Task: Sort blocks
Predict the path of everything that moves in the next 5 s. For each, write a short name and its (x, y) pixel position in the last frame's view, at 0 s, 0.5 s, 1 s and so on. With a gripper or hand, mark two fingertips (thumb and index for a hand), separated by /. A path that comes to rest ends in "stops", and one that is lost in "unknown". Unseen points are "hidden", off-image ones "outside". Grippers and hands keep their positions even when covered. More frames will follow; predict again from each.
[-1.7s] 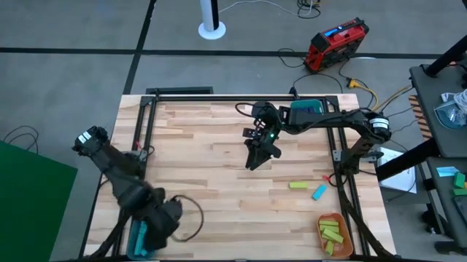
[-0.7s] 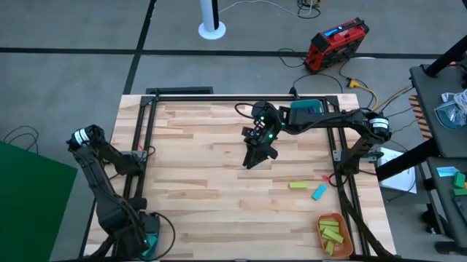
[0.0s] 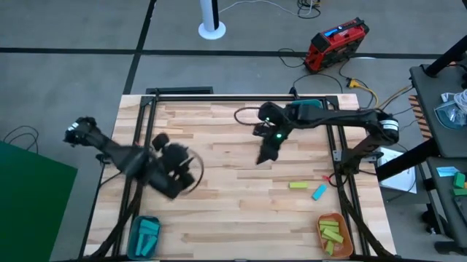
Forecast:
lime green block: (298, 185) hidden hidden hidden hidden hidden hidden hidden hidden (328, 220) (328, 220)
left gripper: (191, 178)/(180, 192) (201, 171)/(189, 183) (211, 164)/(198, 174) (220, 158)/(207, 165) (220, 156)/(207, 164) stops
right gripper: (256, 164)/(261, 162) (270, 169)/(273, 172) (284, 174)/(286, 181) (298, 178)/(298, 191) (297, 181)/(297, 189) (304, 180)/(304, 187) (330, 212)/(332, 217) (329, 215)/(331, 221) (321, 205)/(327, 213) (314, 191)/(324, 198) (313, 188)/(322, 195)

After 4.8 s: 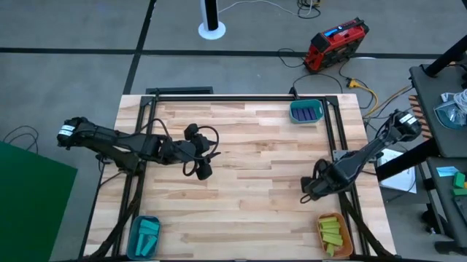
turquoise block: hidden hidden hidden (295, 189) (262, 187) (246, 184) (240, 193) (239, 187) stops
left gripper: (221, 153)/(208, 162) (221, 152)/(208, 161) (221, 152)/(208, 161) (224, 153)/(212, 163) (233, 160)/(230, 171) (235, 168)/(231, 180) (237, 174)/(232, 186) (236, 174)/(231, 186) (236, 174)/(231, 186) (238, 175)/(233, 188) (237, 179)/(233, 187)
right gripper: (314, 188)/(324, 195) (311, 189)/(319, 194) (308, 189)/(314, 193) (293, 191)/(298, 194) (264, 192)/(267, 194) (250, 188)/(252, 191) (244, 196)/(247, 199) (243, 190)/(246, 193) (243, 187)/(246, 190) stops

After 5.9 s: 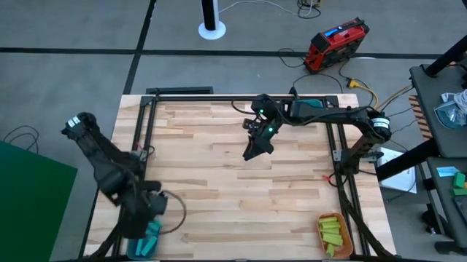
left gripper: (148, 225)/(143, 228) (146, 234)/(140, 237) (148, 231)/(137, 237) (182, 180)/(178, 189) (216, 130)/(218, 141) (208, 117)/(209, 129) (187, 117)/(187, 127) (158, 119)/(157, 129) (173, 131)/(172, 140) (184, 141)/(184, 150) (188, 145)/(188, 153)
right gripper: (243, 156)/(246, 161) (243, 156)/(246, 162) (243, 156)/(246, 162) (262, 149)/(265, 155) (281, 141)/(284, 148) (295, 144)/(298, 150) (311, 147)/(314, 152) (335, 146)/(337, 154) (318, 154)/(320, 160) (300, 153)/(300, 158) (293, 151)/(293, 156)

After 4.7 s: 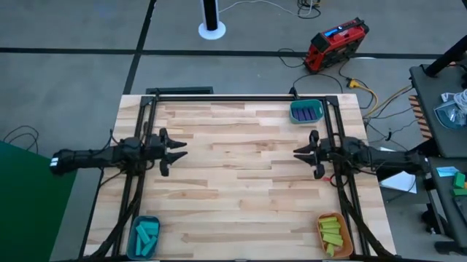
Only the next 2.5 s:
human hand: outside outside (63, 111)/(72, 115) (36, 52)/(42, 55) outside outside

